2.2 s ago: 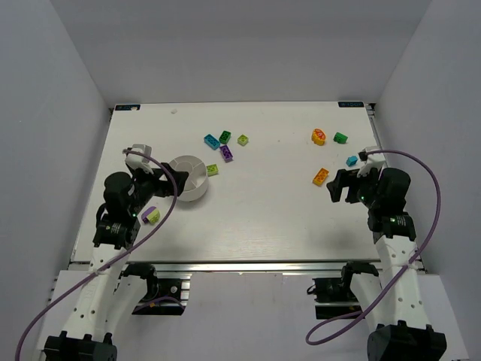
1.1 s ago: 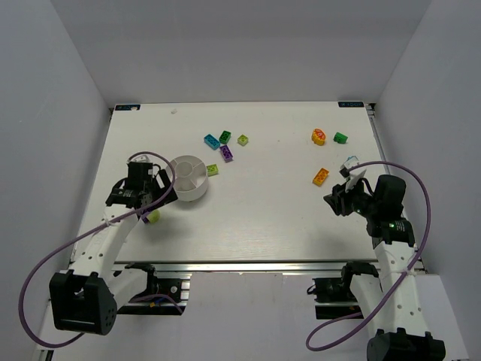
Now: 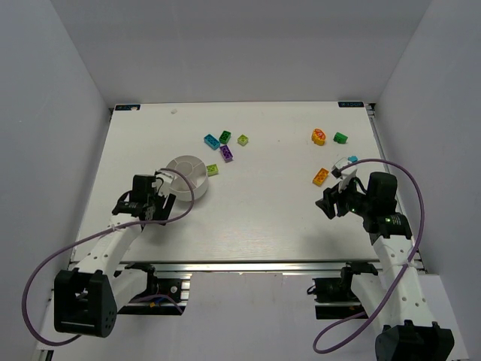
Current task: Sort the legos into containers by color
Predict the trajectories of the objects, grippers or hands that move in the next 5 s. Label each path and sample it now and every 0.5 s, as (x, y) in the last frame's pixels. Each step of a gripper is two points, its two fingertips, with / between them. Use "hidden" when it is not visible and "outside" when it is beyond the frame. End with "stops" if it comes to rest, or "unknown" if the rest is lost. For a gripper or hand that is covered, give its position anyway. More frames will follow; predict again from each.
lime green tall brick: hidden hidden hidden (182, 180) (218, 188) (245, 195) (257, 206) (265, 205) (269, 206) (269, 206) (269, 195)
robot's left gripper: (142, 208)/(162, 216) (147, 211)/(164, 218) (149, 211)/(161, 215) (173, 174)/(184, 180) (213, 184)/(217, 194) (248, 184)/(247, 195) (261, 200)/(258, 209) (270, 199)/(267, 208) (273, 200)/(270, 209) (274, 199)/(270, 209) (257, 161)/(265, 185)
robot's right gripper: (316, 202)/(327, 192) (313, 203)/(325, 193) (313, 203)/(325, 193) (303, 211)/(313, 198) (285, 178)/(290, 171) (279, 190)/(277, 167) (280, 204)/(271, 180) (276, 215)/(265, 192) (271, 211)/(263, 196) (270, 210)/(264, 201) (272, 208)/(269, 197)

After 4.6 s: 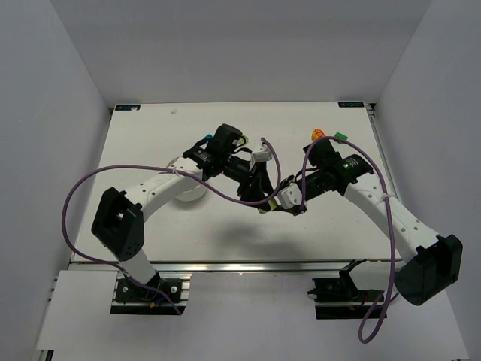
lime green tall brick: (268, 205) (270, 191) (269, 165) (272, 148) (276, 145) (277, 142) (274, 144) (271, 145) (271, 145) (272, 150) (271, 153)
purple rounded brick: hidden (268, 192) (266, 172) (269, 156) (273, 154) (274, 151) (270, 152) (267, 154) (267, 154) (270, 157) (270, 160)
robot's left gripper: (274, 194)/(271, 208) (249, 151)/(261, 174) (227, 162)/(245, 179) (243, 154)/(257, 171) (251, 145)/(260, 158) (256, 147)/(265, 158) (261, 147)/(269, 157) (262, 147)/(269, 156) (266, 150)/(269, 155) (269, 155)/(272, 160) (268, 157)/(271, 162)
robot's right gripper: (269, 209)/(264, 199) (273, 203)/(272, 193) (268, 169)/(271, 163) (272, 149)/(272, 145) (279, 148)/(277, 145) (279, 146)/(277, 143) (276, 147)/(274, 144) (273, 150)/(271, 146) stops

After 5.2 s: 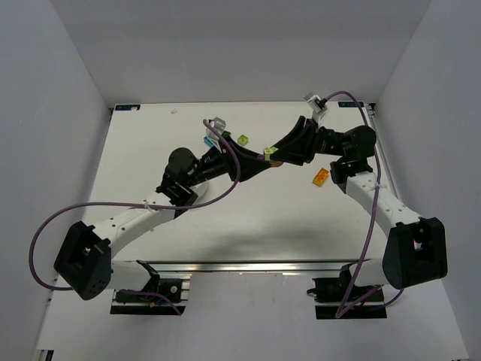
lime green tall brick: (271, 153) (274, 146) (283, 138) (290, 150) (294, 157) (296, 159) (296, 159) (297, 159) (296, 168) (282, 178) (246, 163)
purple rounded brick: (270, 160) (265, 170) (249, 171) hidden hidden hidden (186, 169) (186, 170) (186, 171) hidden (186, 171)
robot's left gripper: (267, 158)/(270, 163) (261, 165)/(265, 171) (248, 172)/(254, 175) (191, 161)/(201, 158) (173, 164)/(183, 160) (176, 163)/(185, 159) (179, 168)/(188, 164) (175, 169)/(192, 162) (176, 167)/(194, 159) (225, 166)/(237, 162) (184, 148)/(203, 144)
robot's right gripper: (270, 153)/(268, 149) (270, 150)/(269, 146) (281, 137)/(281, 133) (287, 153)/(289, 148) (291, 160)/(294, 156) (292, 161)/(296, 156) (293, 161)/(296, 156) (293, 162)/(296, 157) (292, 168)/(294, 162) (284, 197)/(283, 187) (248, 166)/(249, 158)

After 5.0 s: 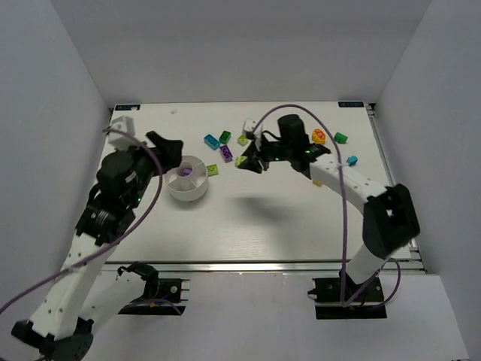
lime green tall brick: (241, 161) (217, 172) (201, 178) hidden (202, 180) stops
purple rectangular brick: (226, 153) hidden hidden hidden (226, 153) (226, 153) hidden (227, 153) (231, 152) (227, 167) (225, 173)
robot's left gripper: (162, 147)/(182, 141) (131, 182)/(152, 173) (122, 188)/(144, 179) (124, 189)/(146, 180) (137, 185)/(137, 185) (133, 187)/(148, 182) (135, 186)/(150, 183) (138, 186)/(154, 182) (179, 178)/(200, 172) (205, 170)/(221, 161) (214, 173)/(227, 165)
robot's right gripper: (238, 166)/(240, 158) (201, 177)/(203, 170) (201, 179)/(204, 172) (196, 179)/(202, 170) (215, 144)/(218, 141) (223, 156)/(236, 150) (222, 157)/(235, 151) (226, 155)/(232, 152) (233, 160)/(238, 155) (228, 172)/(229, 165) (226, 177)/(225, 169)

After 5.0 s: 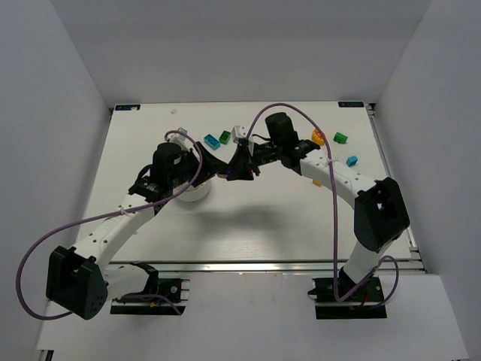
purple rectangular brick: (225, 173) (223, 173) (211, 173) (190, 172) stops
small lime green brick: hidden hidden hidden hidden hidden hidden (243, 140) (243, 140) hidden (229, 147) (212, 164)
robot's left gripper: (215, 173)/(227, 165) (223, 168)/(226, 166) (196, 158)/(200, 156) (176, 164)/(180, 162) (175, 165)/(184, 162) (181, 150)/(185, 149) (174, 170)/(194, 173) (177, 180)/(196, 184) (177, 184)/(196, 187) (174, 187)/(193, 190) (173, 190)/(191, 193)
robot's right gripper: (226, 178)/(225, 170) (225, 179)/(225, 171) (226, 180)/(228, 162) (231, 169)/(231, 169) (231, 178)/(236, 163) (233, 148)/(247, 138) (237, 141)/(254, 133) (237, 142)/(251, 134) (240, 146)/(246, 142) (229, 150)/(231, 144) (210, 171)/(211, 164)

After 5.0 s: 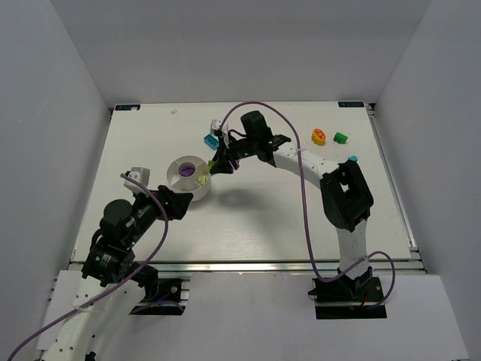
small lime green brick: (212, 165) (205, 167) (202, 172) (204, 177) (204, 177) (204, 177) (204, 177) (203, 177) (203, 177) (203, 177) hidden
robot's left gripper: (173, 190)/(191, 193) (173, 192)/(191, 195) (173, 194)/(191, 196) (174, 194)/(191, 196) (175, 196)/(191, 198) (175, 196)/(192, 198) (175, 197)/(192, 198) (174, 197)/(191, 198) (173, 197)/(190, 199) (166, 195)/(183, 198) (163, 195)/(180, 197)
robot's right gripper: (210, 171)/(211, 164) (202, 172)/(204, 166) (199, 174)/(202, 164) (206, 164)/(207, 161) (231, 182)/(224, 162) (218, 175)/(214, 157) (214, 173)/(211, 160) (216, 170)/(215, 163) (235, 152)/(236, 143) (216, 162)/(214, 153) (213, 168)/(209, 160)

